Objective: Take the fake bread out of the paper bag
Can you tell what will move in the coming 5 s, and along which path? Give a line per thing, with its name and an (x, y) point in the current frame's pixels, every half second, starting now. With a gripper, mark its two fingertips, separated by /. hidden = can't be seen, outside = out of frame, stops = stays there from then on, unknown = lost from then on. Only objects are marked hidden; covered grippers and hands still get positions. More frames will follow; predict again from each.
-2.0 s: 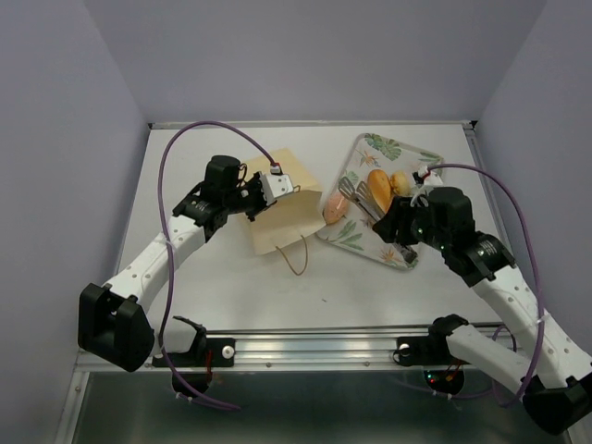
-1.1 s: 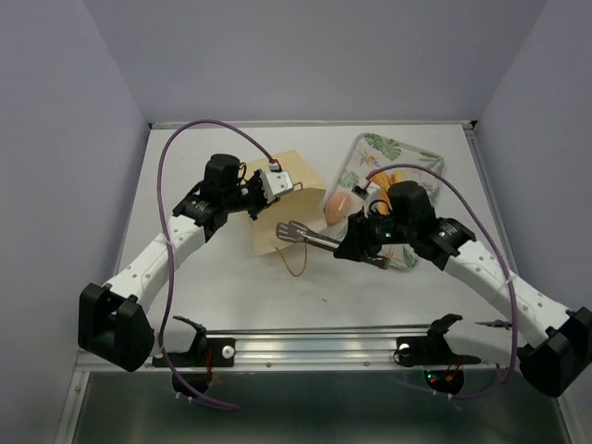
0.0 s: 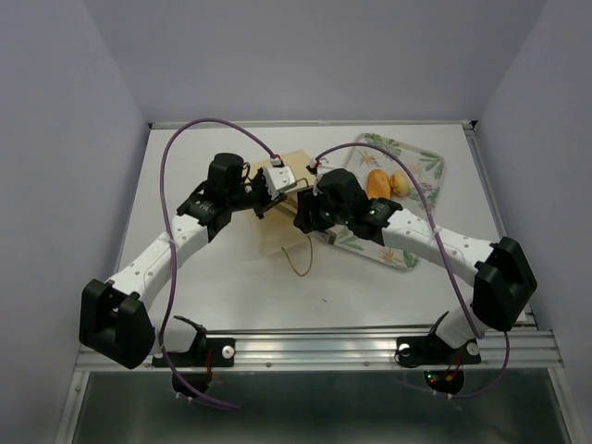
tan paper bag: (287, 201) (289, 201) (293, 192) (293, 194) (292, 198) (293, 196) (290, 196) (287, 195) (287, 193) (286, 189) (292, 190)
metal tongs: (299, 215) (292, 211) (289, 207) (290, 212) (295, 221) (296, 218) (293, 214) (293, 218) (292, 220) (290, 216) (297, 227)
robot's left gripper: (287, 196)/(287, 196) (290, 195)/(290, 195) (289, 192)/(289, 192) (291, 198)/(291, 198) (291, 196)/(291, 196) (293, 192)/(293, 192) (294, 193)/(294, 193) stops
robot's right gripper: (295, 221)/(309, 216) (288, 217)/(303, 213) (283, 215)/(299, 212) (282, 219)/(297, 218) (290, 226)/(303, 228) (287, 224)/(299, 225) (282, 216)/(294, 217) (275, 230)/(287, 229) (273, 225)/(286, 223) (279, 219)/(279, 219) (293, 228)/(293, 228)

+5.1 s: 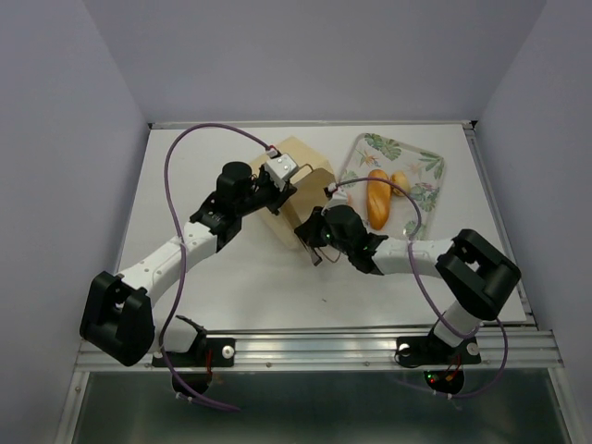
tan paper bag: (293, 191) (299, 189) (300, 184) (297, 167) (285, 157) (273, 152) (267, 153) stops
metal tongs: (299, 228) (320, 238) (355, 241) (386, 229) (381, 218) (375, 209) (372, 202) (372, 199) (387, 196) (444, 198) (470, 210)
round golden bagel: hidden (292, 201) (321, 196) (366, 180) (363, 178) (355, 175) stops
robot's left gripper: (297, 188)/(297, 188) (295, 183)/(295, 183) (292, 172)/(292, 172) (288, 153)/(288, 153) (258, 135)/(258, 135) (251, 139)/(251, 139) (236, 142)/(245, 138) (221, 147)/(247, 136) (202, 141)/(230, 131) (190, 159)/(218, 146) (185, 152)/(214, 138)
robot's right gripper: (297, 229)/(297, 229) (317, 240)/(317, 240) (353, 256)/(353, 256) (388, 233)/(389, 233) (391, 224)/(392, 224) (373, 214)/(373, 214) (373, 203)/(378, 204) (368, 204)/(382, 206) (375, 198)/(388, 200) (450, 198)/(463, 207) (463, 223)/(477, 234)

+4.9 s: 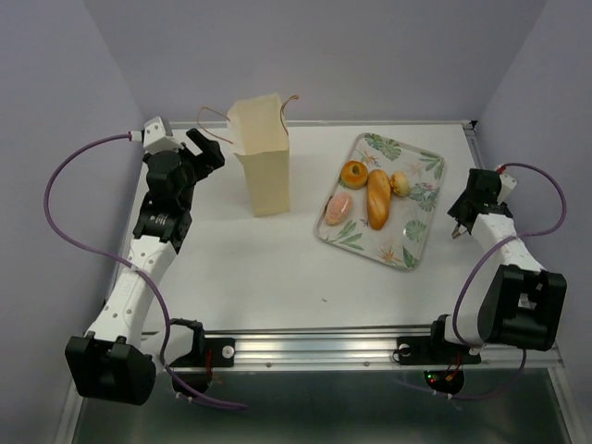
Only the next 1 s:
metal tongs: (470, 207) (469, 218) (468, 229)
robot's right gripper: (462, 215)/(476, 224) (452, 228)/(476, 247) (478, 168)/(504, 191)

